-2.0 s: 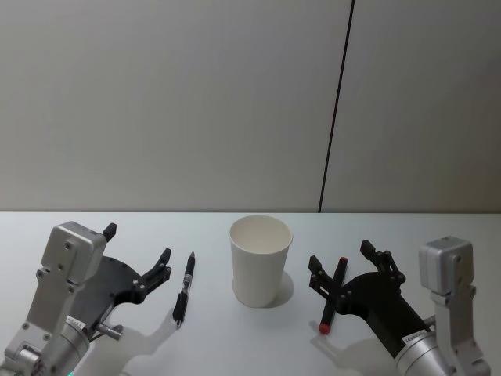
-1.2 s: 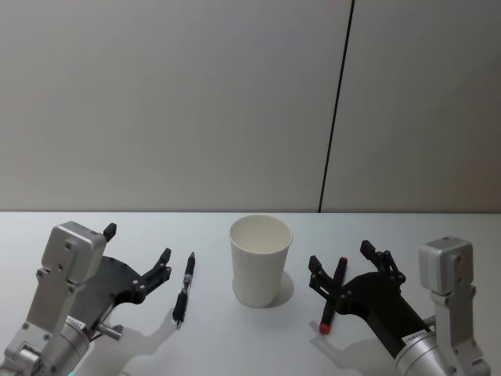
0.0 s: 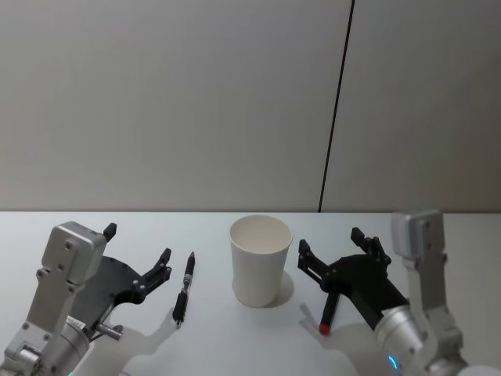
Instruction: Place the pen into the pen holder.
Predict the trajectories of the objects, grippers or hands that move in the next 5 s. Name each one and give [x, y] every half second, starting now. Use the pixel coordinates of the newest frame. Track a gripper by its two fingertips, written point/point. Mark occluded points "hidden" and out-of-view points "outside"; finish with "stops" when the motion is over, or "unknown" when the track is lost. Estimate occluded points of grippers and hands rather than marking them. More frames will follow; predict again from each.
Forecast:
right gripper: [302, 241]/[355, 230] [319, 220]/[374, 215] [344, 229]/[400, 226] [338, 266]/[393, 263] [322, 271]/[377, 269] [311, 269]/[366, 268] [303, 267]/[358, 266] [306, 270]/[359, 269] [308, 272]/[361, 271] stops

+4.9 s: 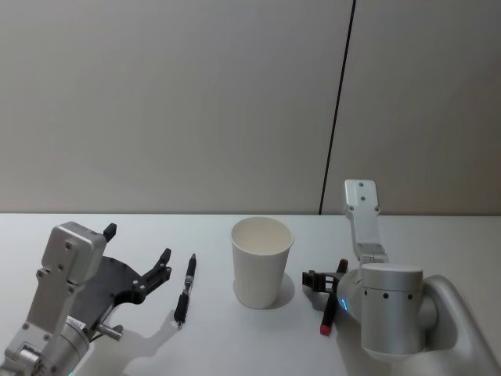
black marker with red ends: [334, 295] [334, 295] [334, 295] [334, 295] [334, 295] [334, 296] [333, 297] [338, 298] [340, 298] [336, 291] [334, 264]
right gripper: [311, 273]/[360, 272] [313, 273]/[358, 272] [315, 273]/[356, 272] [318, 273]/[353, 272] [320, 273]/[351, 272] [323, 273]/[348, 272] [325, 273]/[344, 273] [328, 274]/[342, 273] [328, 274]/[341, 273] [324, 267]/[337, 266] [323, 242]/[336, 240]

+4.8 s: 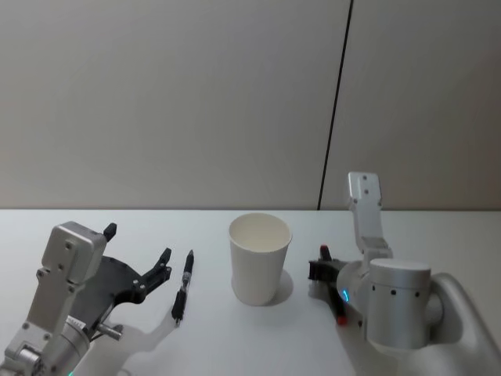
black marker with red ends: [333, 285] [335, 233] [337, 181] [335, 135] [317, 114] [297, 105] [278, 108] [263, 117] [249, 125] [234, 143] [218, 166]
right gripper: [321, 262]/[334, 261] [325, 210]/[338, 209] [330, 158]/[341, 156] [330, 112]/[340, 109] [312, 89]/[321, 87] [288, 80]/[297, 77] [264, 83]/[275, 79] [247, 92]/[259, 87] [230, 101]/[243, 94] [213, 121]/[226, 112] [196, 148]/[209, 138]

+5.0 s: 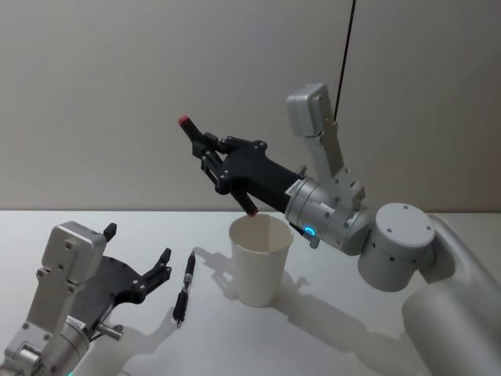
black marker with red ends: [218, 166] [225, 177] [232, 187] [238, 197] [240, 211] [243, 236] [249, 239] [244, 247] stops
white paper cup: [260, 260] [260, 260] [260, 260] [260, 260] [257, 258] [250, 254] [255, 255] stops
right gripper: [196, 148]/[209, 138] [203, 159]/[215, 150] [211, 170]/[223, 161] [216, 179]/[228, 171] [217, 184]/[229, 175] [216, 183]/[232, 172] [210, 187]/[240, 165] [215, 179]/[253, 154] [264, 139]/[301, 121] [270, 144]/[308, 128] [276, 175]/[317, 158]

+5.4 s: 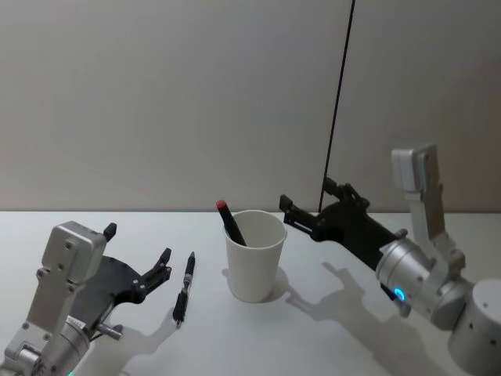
right gripper: [283, 199]/[327, 182] [294, 225]/[341, 208] [307, 248]/[358, 233] [313, 257]/[364, 242] stops

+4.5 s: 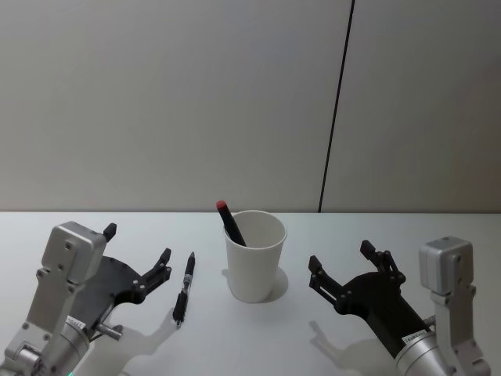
left gripper: [113, 226]/[168, 251] [113, 226]/[168, 251] [113, 226]/[168, 251] [112, 224]/[166, 249] [107, 214]/[158, 239] [103, 205]/[149, 229] [114, 212]/[159, 232] [125, 219]/[169, 235] [138, 229]/[183, 245] [155, 240]/[199, 256] [167, 252]/[210, 269]

